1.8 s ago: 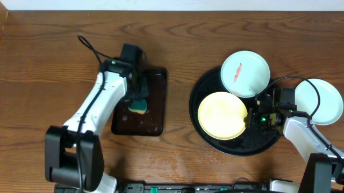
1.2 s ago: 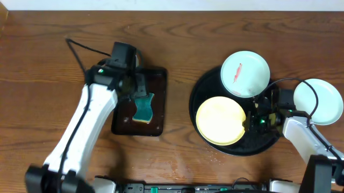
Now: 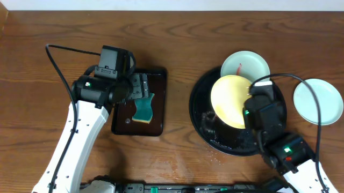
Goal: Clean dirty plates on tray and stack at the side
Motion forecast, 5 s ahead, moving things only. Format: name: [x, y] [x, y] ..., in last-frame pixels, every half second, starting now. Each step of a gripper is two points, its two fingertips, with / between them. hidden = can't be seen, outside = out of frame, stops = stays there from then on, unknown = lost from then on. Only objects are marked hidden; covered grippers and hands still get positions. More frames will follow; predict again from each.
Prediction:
yellow plate: [236, 102] [225, 100] [223, 102] [227, 101] [225, 99] [232, 95] [286, 94] [318, 99] stops
robot's right gripper: [261, 100]/[261, 100] [248, 97]/[248, 97] [243, 97]/[243, 97] [246, 95]/[246, 95] [242, 94]/[242, 94] [245, 97]/[245, 97] [320, 106]/[320, 106] [336, 109]/[341, 120] [282, 62]/[305, 69] [246, 88]/[271, 82] [250, 100]/[279, 98]

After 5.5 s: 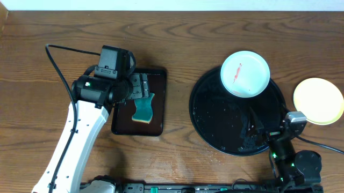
green and yellow sponge: [143, 108] [143, 108] [143, 108] [143, 108] [142, 108] [140, 108] [138, 108] [139, 107] [140, 106] [169, 89] [212, 100]
pale mint plate: [245, 74] [245, 74] [245, 74] [245, 74] [245, 74] [245, 74] [245, 74] [235, 87] [226, 99] [222, 103] [222, 103]
robot's left gripper: [122, 89]/[145, 85] [122, 89]/[145, 85] [122, 88]/[145, 85] [123, 91]/[146, 87] [134, 106]/[145, 104] [144, 107]/[145, 107] [136, 102]/[138, 101] [134, 100]/[136, 99] [137, 100]/[139, 99] [164, 83]/[166, 82] [218, 100]/[220, 100]
robot's right gripper: [250, 108]/[279, 105] [239, 113]/[266, 102] [236, 105]/[261, 99] [228, 91]/[250, 91] [229, 92]/[248, 93] [234, 94]/[252, 96] [266, 83]/[283, 90] [265, 87]/[265, 87] [254, 106]/[254, 106] [244, 109]/[244, 109] [244, 109]/[244, 109]

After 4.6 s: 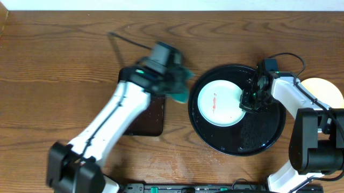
green and yellow sponge: [181, 86] [219, 104] [214, 103] [216, 105] [222, 110] [210, 103] [218, 105] [223, 111] [197, 96] [153, 88] [145, 98]
pale mint plate: [222, 103] [222, 103] [221, 103] [221, 103] [221, 103] [219, 103] [219, 102] [218, 103] [218, 103] [217, 104] [227, 97]
robot's left gripper: [181, 83]/[182, 83] [218, 103]/[219, 103] [201, 101]/[202, 101] [220, 98]/[221, 98] [221, 111]/[223, 112] [197, 95]/[199, 95] [219, 96]/[220, 96] [222, 109]/[224, 109] [193, 90]/[194, 91] [147, 81]/[148, 81] [132, 102]/[138, 101]
robot's right gripper: [244, 109]/[244, 109] [244, 109]/[244, 109] [243, 109]/[243, 109] [243, 110]/[243, 110] [242, 110]/[242, 110] [241, 110]/[241, 110] [240, 110]/[240, 110] [240, 110]/[240, 110] [240, 110]/[240, 110] [239, 106]/[239, 106] [251, 97]/[251, 97]

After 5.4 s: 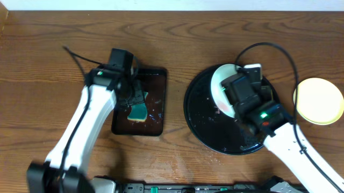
pale mint plate: [235, 92] [227, 92] [228, 92] [228, 92] [228, 92] [228, 92] [264, 87] [310, 81] [315, 93] [318, 101] [319, 101]
robot's left gripper: [127, 101]/[140, 97] [119, 97]/[141, 91] stops
robot's right gripper: [256, 89]/[256, 89] [244, 90]/[244, 90] [243, 90]/[243, 90] [243, 90]/[243, 90] [243, 90]/[243, 90] [243, 90]/[243, 90] [271, 86]/[271, 86] [336, 100]/[336, 100] [340, 108]/[343, 117] [269, 73]/[295, 76] [246, 88]/[273, 82]

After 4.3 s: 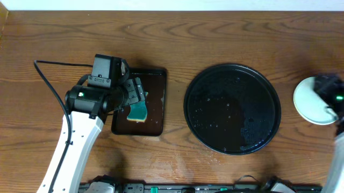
robot's left gripper: [119, 97]/[141, 90] [119, 97]/[141, 90] [119, 97]/[141, 90] [119, 97]/[141, 90] [119, 97]/[141, 90] [119, 97]/[141, 90] [96, 87]/[120, 79] [90, 110]/[111, 104] [97, 113]/[117, 107] stops
robot's right gripper: [315, 74]/[324, 83] [243, 88]/[270, 80] [257, 91]/[288, 88] [247, 113]/[274, 111] [244, 111]/[271, 109] stops

